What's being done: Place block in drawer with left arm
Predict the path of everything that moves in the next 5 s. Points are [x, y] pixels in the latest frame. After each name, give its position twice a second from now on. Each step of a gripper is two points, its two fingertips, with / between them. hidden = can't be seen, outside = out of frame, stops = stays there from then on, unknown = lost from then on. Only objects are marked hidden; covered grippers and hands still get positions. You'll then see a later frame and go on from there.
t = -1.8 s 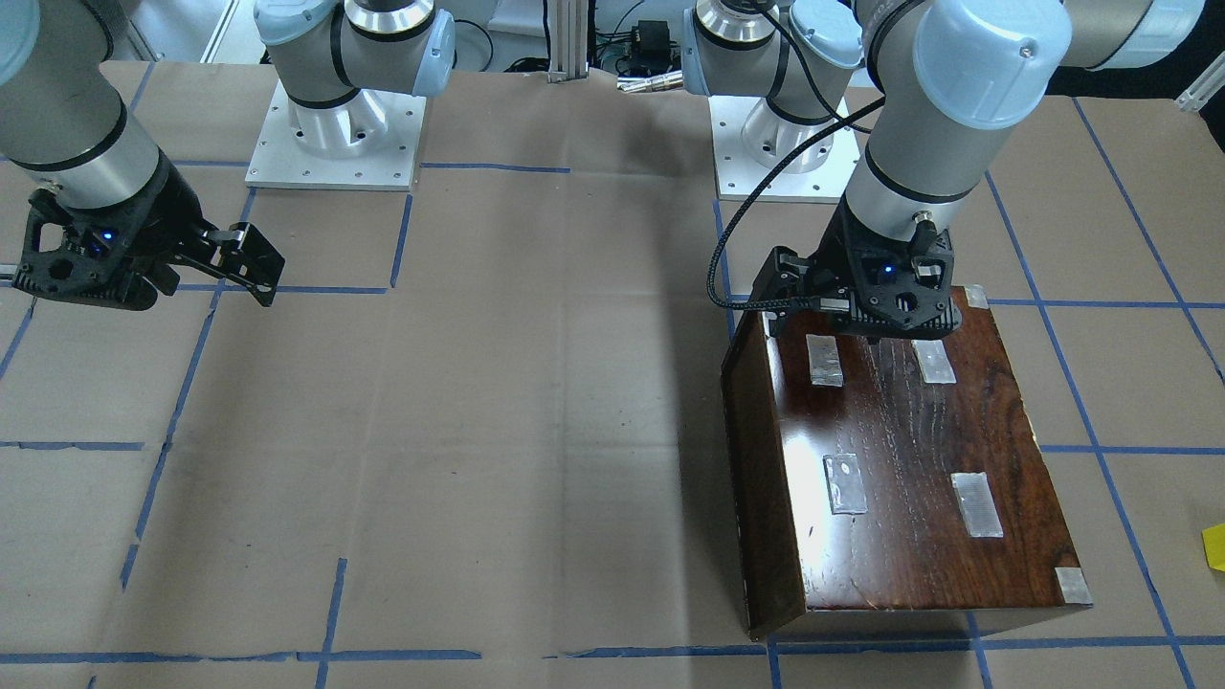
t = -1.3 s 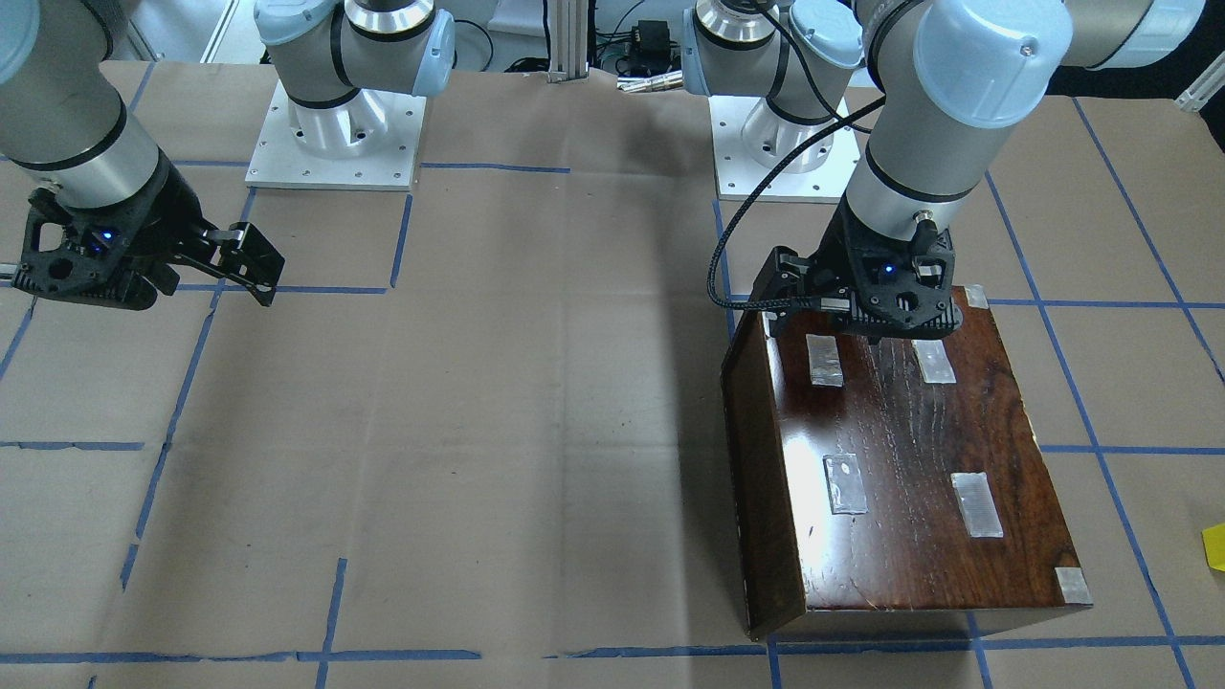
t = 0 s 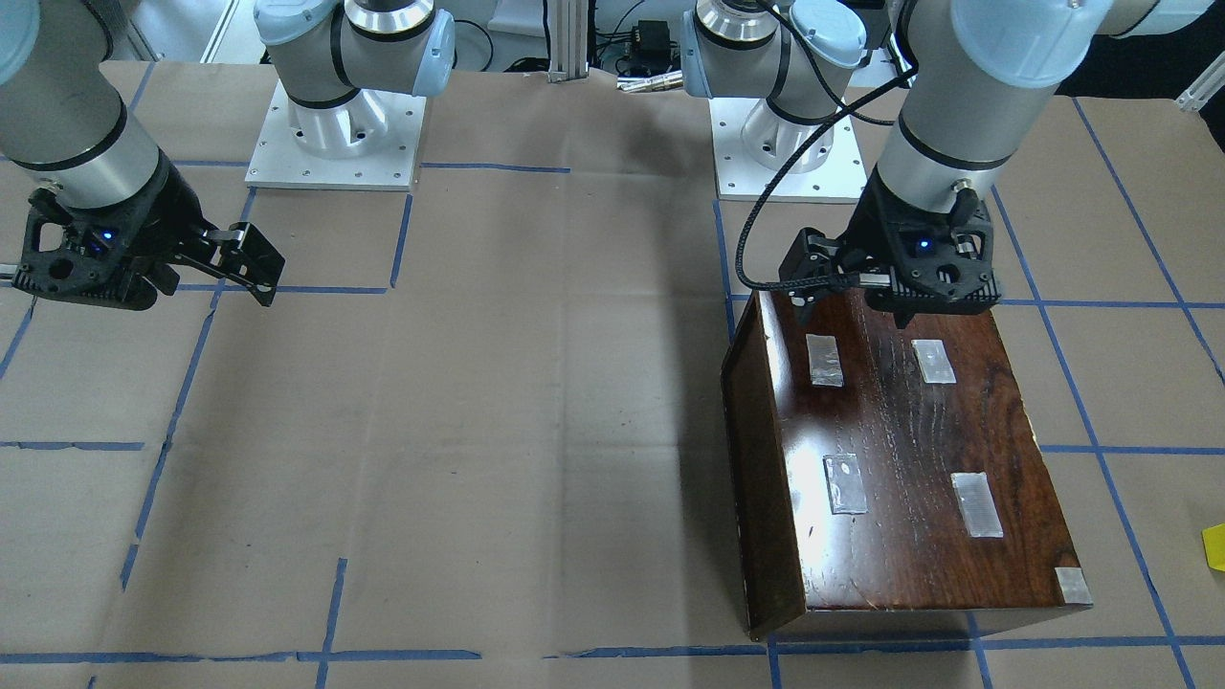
robot's left gripper: [891, 324]/[801, 320] [1009, 330]/[924, 338] [1107, 334]/[1035, 352] [1152, 390]/[1082, 400] [1125, 436]/[1065, 438] [1105, 448]/[1051, 447] [1084, 456]/[1034, 450] [1075, 459]/[1026, 454] [1073, 461]/[1024, 454] [1077, 460]/[1025, 449] [1096, 442]/[1043, 435]

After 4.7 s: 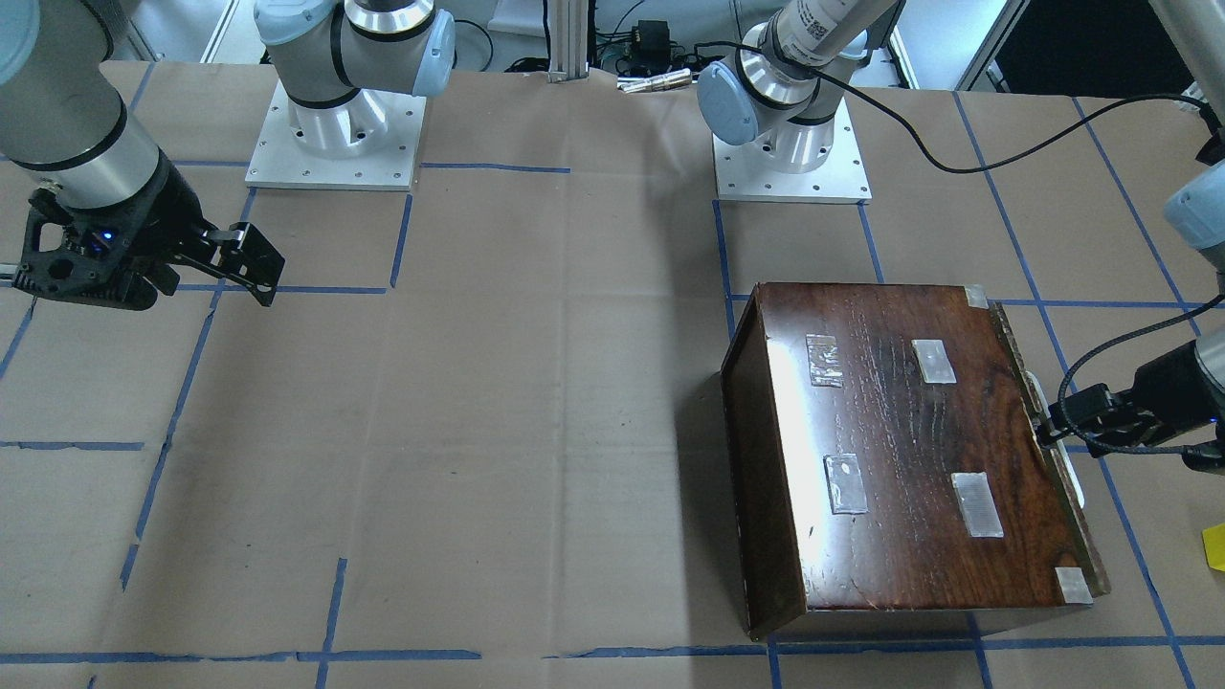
light wooden drawer: [968, 454] [991, 454] [1013, 454] [1032, 454] [1048, 454] [1055, 454] stops
robot's left gripper: [1086, 451]/[1033, 441] [1107, 436]/[1054, 430] [1125, 428]/[1074, 424] [1144, 422]/[1094, 416] [1159, 415]/[1109, 409] [1167, 415]/[1116, 408] [1208, 417]/[1152, 410] outside/[1202, 413] outside outside outside

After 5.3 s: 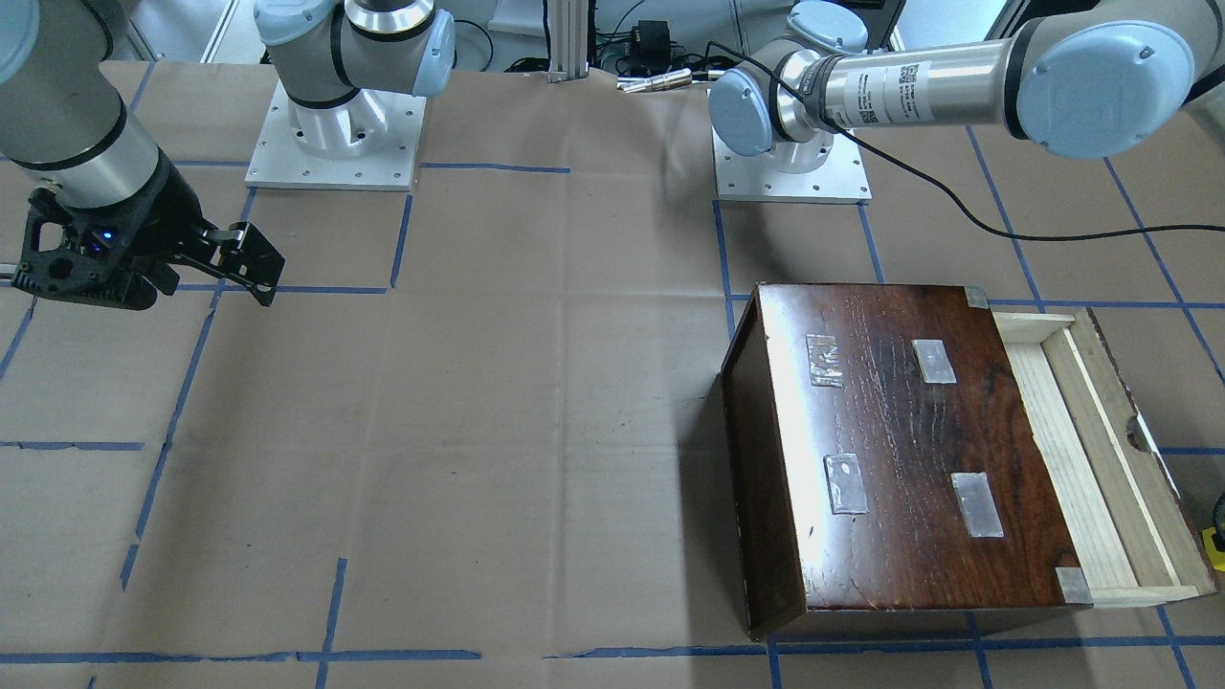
yellow block: [1221, 547] [1221, 547] hidden hidden hidden hidden [1080, 406] [1074, 421] [1072, 424] [1068, 424] [1062, 423]
robot's left gripper: outside/[1222, 543] outside/[1212, 549] outside/[1211, 555] outside outside/[1220, 397] [1120, 374]/[1078, 374] [1090, 420]/[1049, 420] [1080, 433]/[1040, 434] [1078, 438]/[1038, 439] [1085, 438]/[1034, 438] [1110, 431]/[1049, 432]

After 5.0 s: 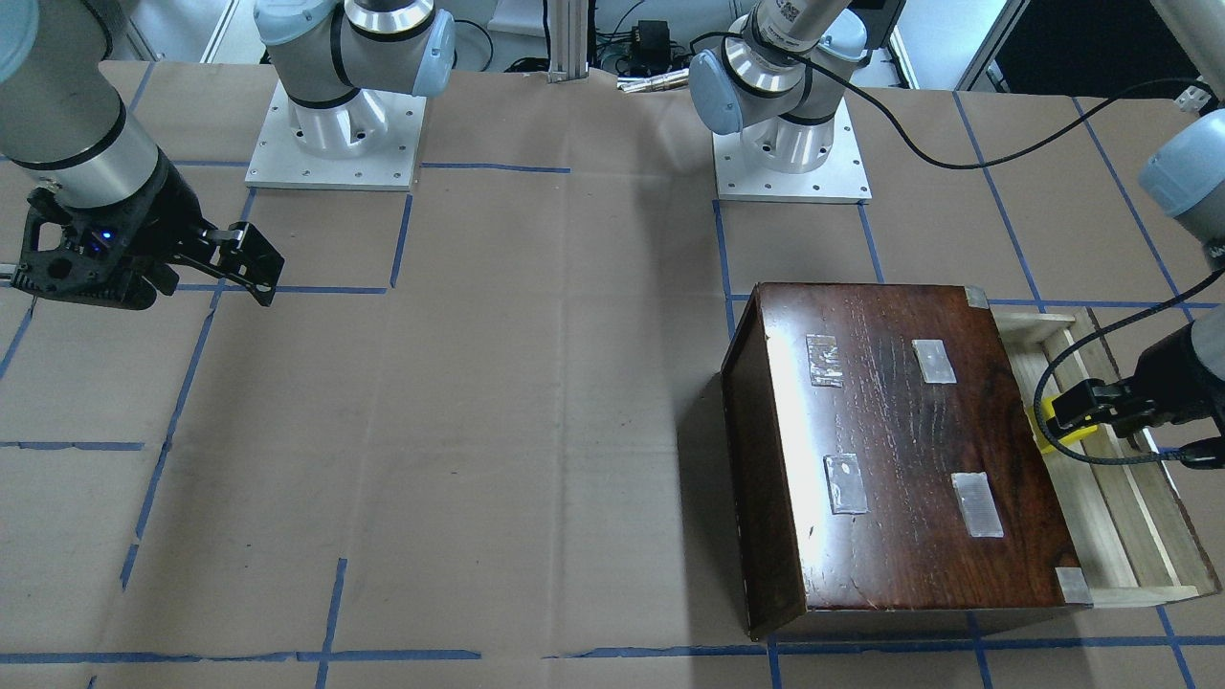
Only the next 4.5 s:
robot's left gripper: [1111, 430]/[1051, 431] [1137, 400]/[1055, 400] [973, 359]/[885, 359] [844, 306]/[761, 306] [836, 296]/[755, 295] stops

